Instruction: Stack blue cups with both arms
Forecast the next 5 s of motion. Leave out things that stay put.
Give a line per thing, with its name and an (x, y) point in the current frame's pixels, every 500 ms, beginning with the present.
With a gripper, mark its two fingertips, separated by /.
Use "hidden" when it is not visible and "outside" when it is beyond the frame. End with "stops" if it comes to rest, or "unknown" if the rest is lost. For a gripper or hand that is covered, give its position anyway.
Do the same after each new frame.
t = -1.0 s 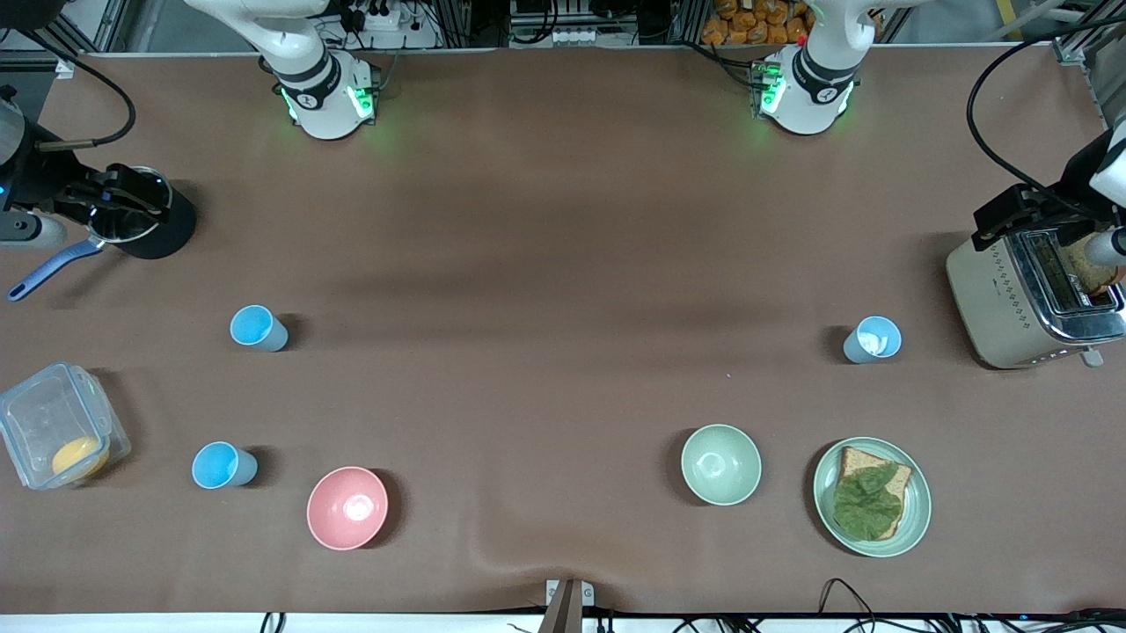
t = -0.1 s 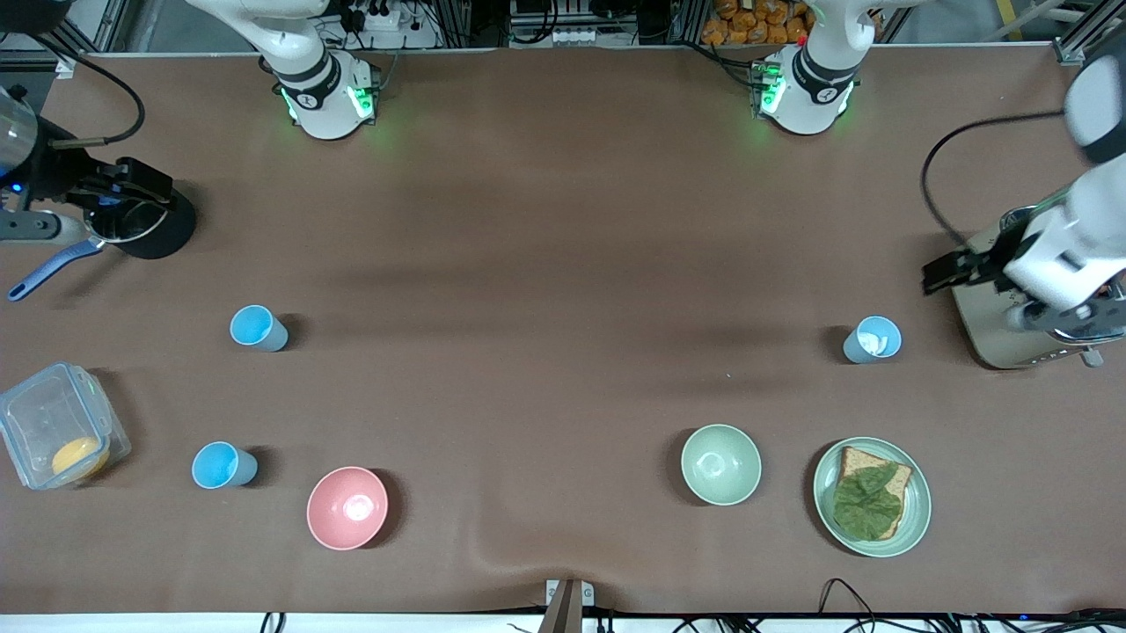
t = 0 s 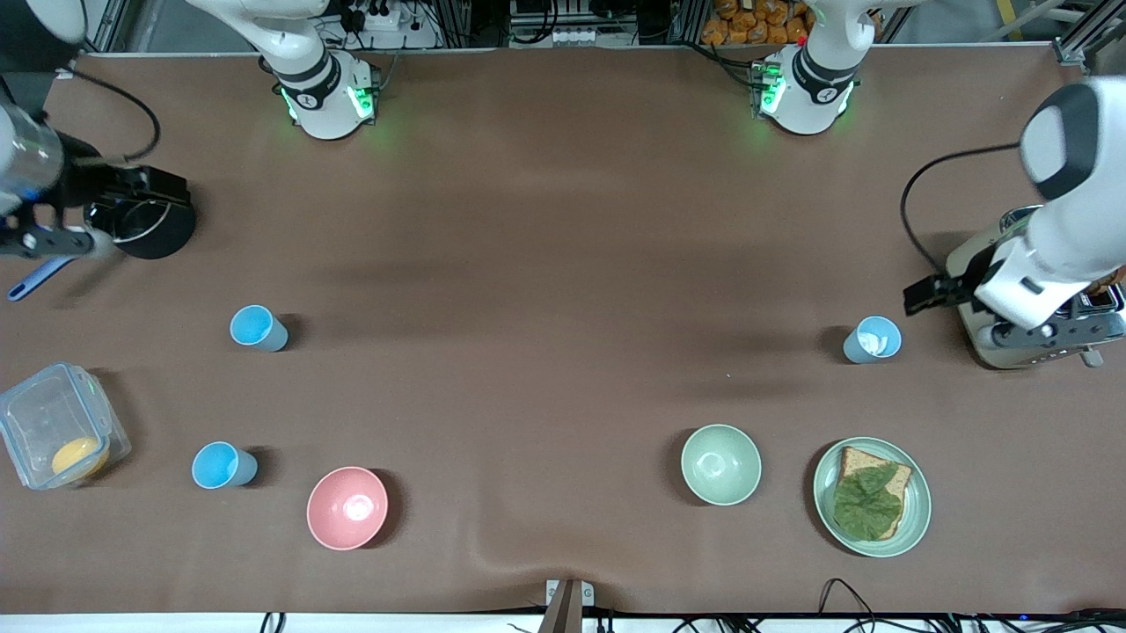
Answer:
blue cup: (259, 329) (259, 329) (259, 329) (259, 329) (264, 324) (273, 312) (307, 304) (340, 298) (345, 297) (361, 297) (425, 291)
pale blue cup: (871, 339) (871, 339) (871, 339) (871, 339) (831, 339) (735, 335) (640, 303) (573, 305) (558, 312) stops
robot's left gripper: (910, 310)/(971, 306) (887, 331)/(939, 330) (874, 341)/(923, 341) (867, 343)/(899, 343) (883, 354)/(885, 354) (774, 349)/(776, 349) (652, 299)/(654, 299) (580, 295)/(582, 294) (572, 311)/(577, 309) (558, 312)/(595, 299) (669, 318)/(724, 294)
robot's right gripper: (118, 201)/(187, 200) (139, 261)/(193, 267) (191, 315)/(239, 318) (215, 325)/(260, 326) (239, 322)/(252, 322) (253, 311)/(255, 311) (292, 299)/(294, 300) (329, 293)/(331, 293) (329, 292)/(331, 293) (343, 290)/(345, 291) (411, 289)/(413, 290)

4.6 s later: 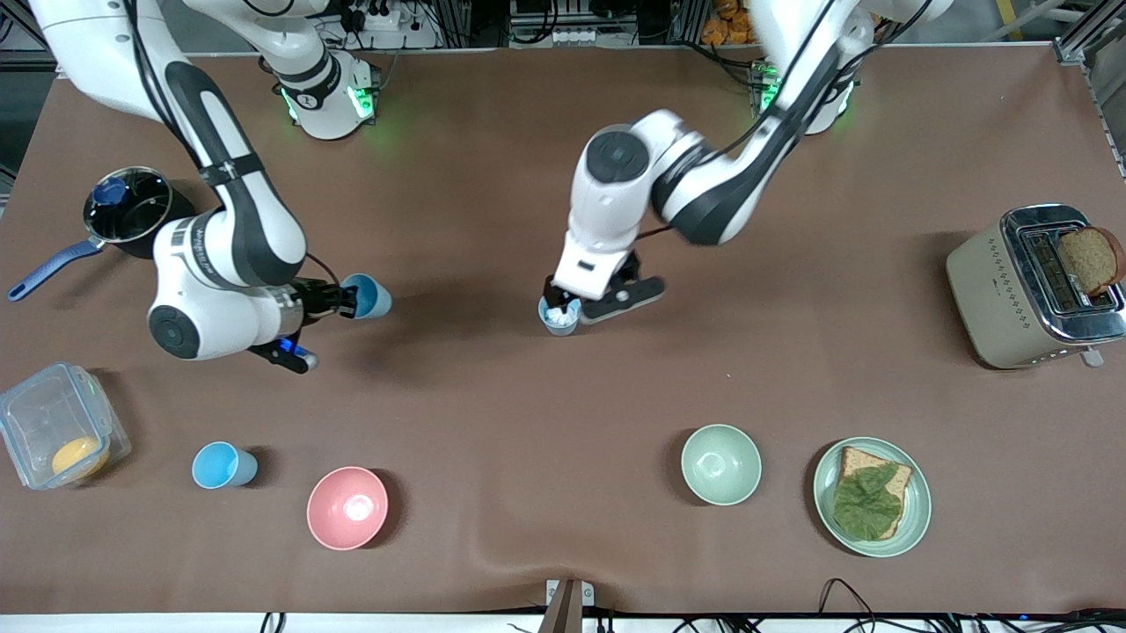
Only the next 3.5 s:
blue cup: (366, 297) (441, 289) (516, 281) (549, 292) (556, 302) stops
robot's left gripper: (564, 308)/(608, 292) (724, 331)/(781, 307) (872, 302)/(937, 282) (941, 275)/(1012, 264) (954, 263)/(1027, 253) (956, 256)/(1029, 245) (939, 255)/(1012, 246) (934, 256)/(1007, 248)
robot's right gripper: (353, 289)/(355, 290) (428, 286)/(430, 287) (508, 269)/(510, 271) (539, 281)/(541, 282) (535, 283)/(548, 294) (406, 285)/(455, 306) (238, 274)/(295, 279) (125, 227)/(197, 223)

